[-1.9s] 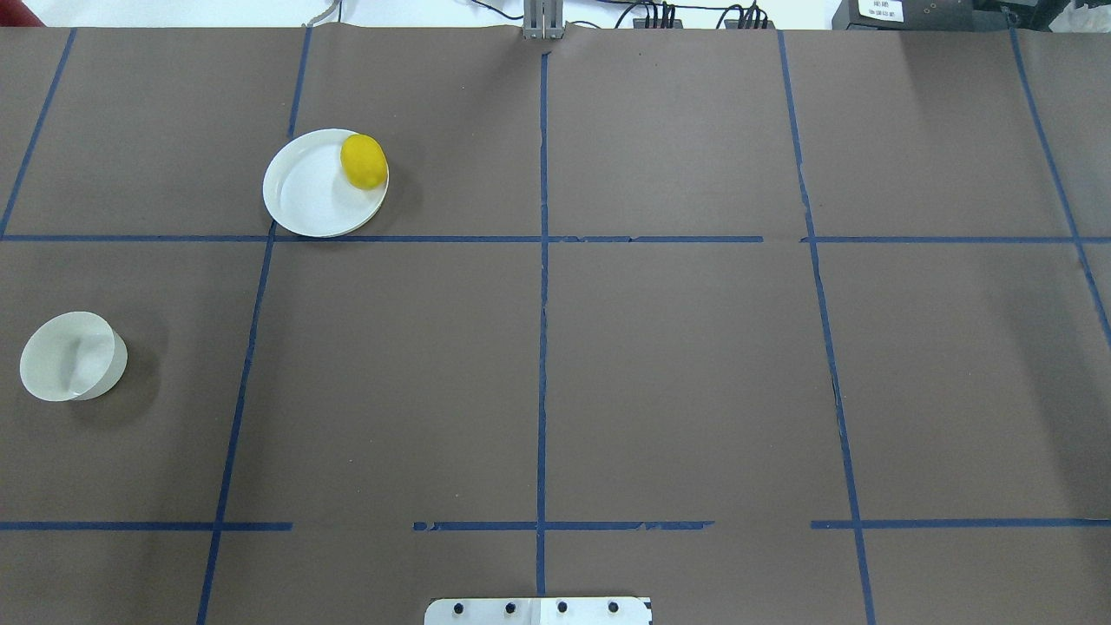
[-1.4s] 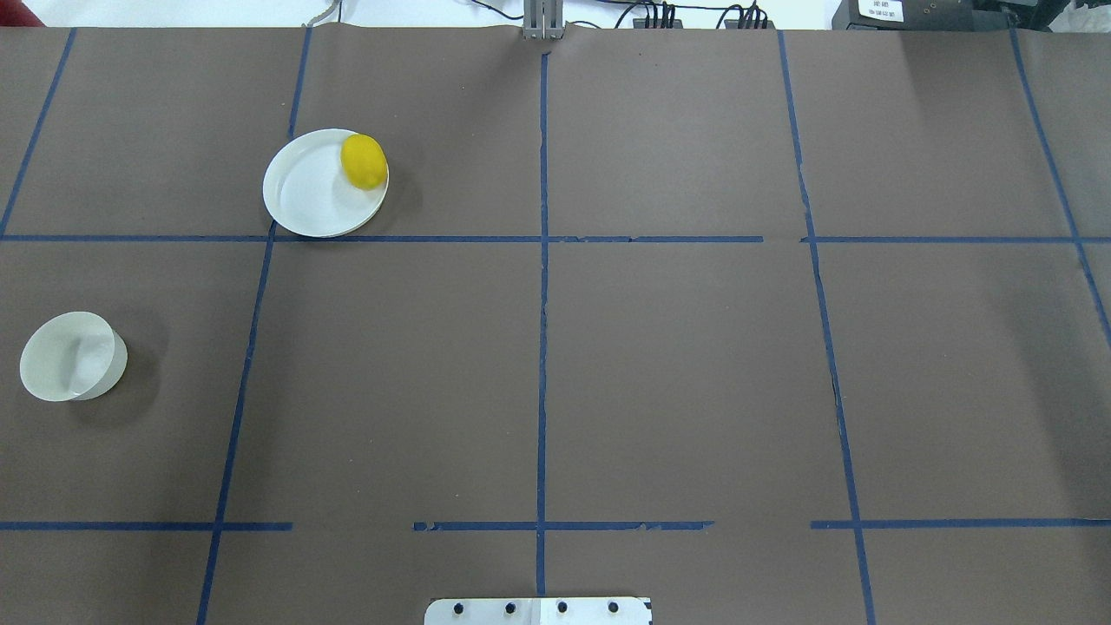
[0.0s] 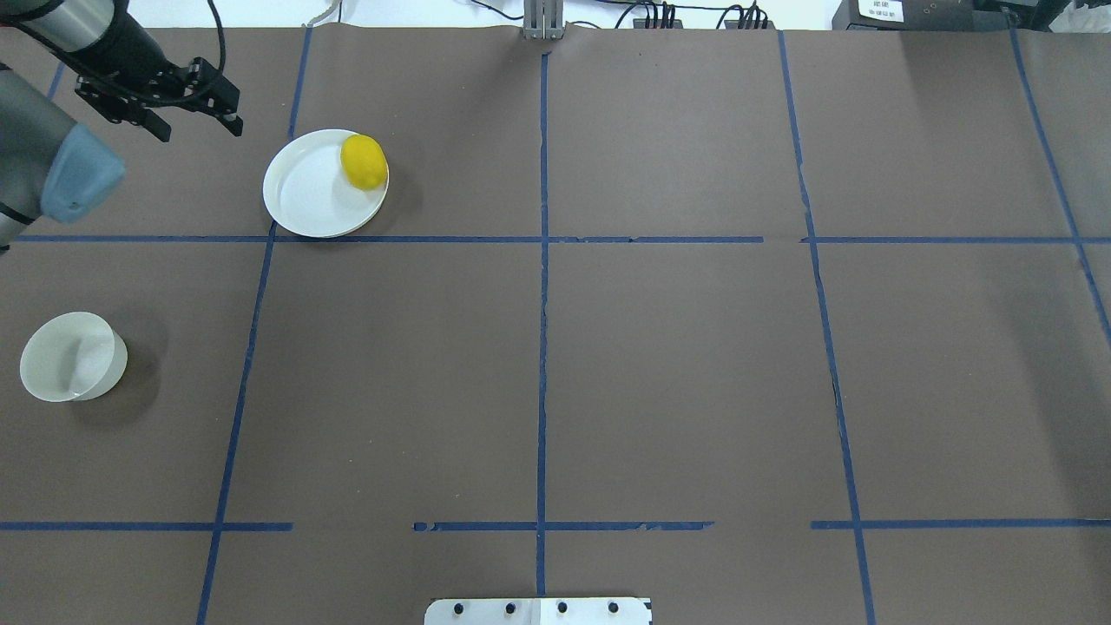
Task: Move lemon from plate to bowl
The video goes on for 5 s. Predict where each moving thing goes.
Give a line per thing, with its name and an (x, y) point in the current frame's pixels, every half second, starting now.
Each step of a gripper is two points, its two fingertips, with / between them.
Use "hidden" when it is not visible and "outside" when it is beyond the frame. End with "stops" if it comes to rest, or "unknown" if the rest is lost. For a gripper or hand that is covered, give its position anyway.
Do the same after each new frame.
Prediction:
yellow lemon: (363, 161) (363, 161) (363, 161) (363, 161) (363, 163) (359, 153) (274, 134) (170, 114) (31, 211) (28, 284) (26, 345)
black robot gripper: (167, 137)/(238, 132) (266, 155)/(334, 134) (308, 156)/(371, 134) (327, 169)/(387, 150) (339, 175)/(388, 161) (337, 165)/(386, 150) (251, 141)/(304, 132) (143, 113)/(203, 112) (3, 208)/(67, 213) (4, 286)/(61, 286) (5, 352)/(56, 349)

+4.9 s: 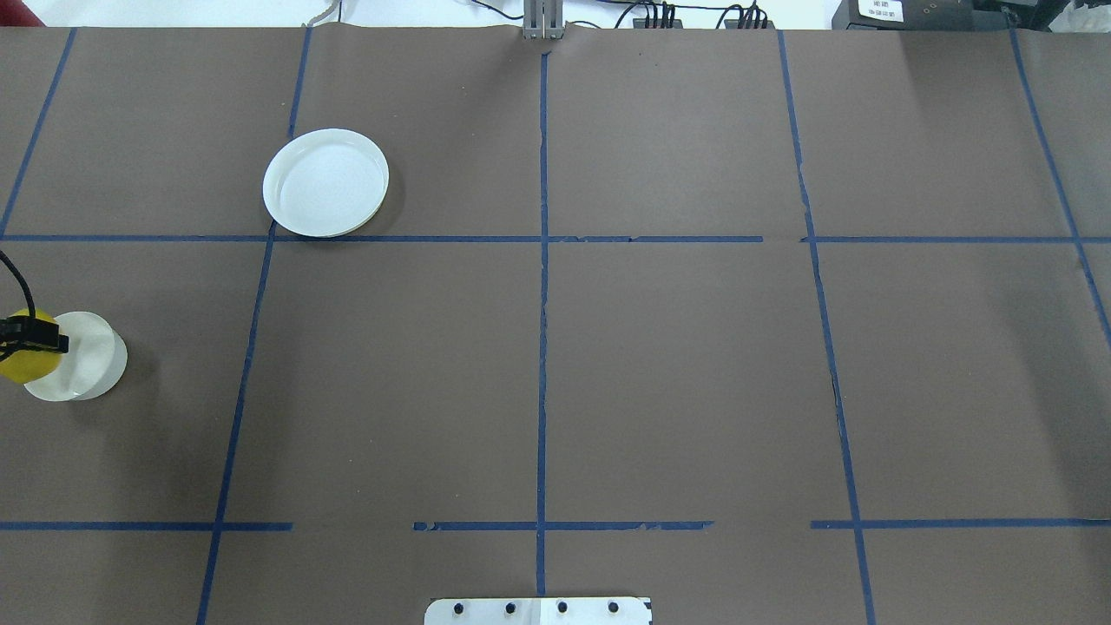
yellow lemon: (26, 345) (51, 355) (60, 365) stops
black robot gripper: (5, 352)/(56, 349) (30, 360)/(82, 355) (33, 364)/(92, 357) (13, 349)/(72, 343) (0, 339)/(57, 333) outside outside outside outside outside outside

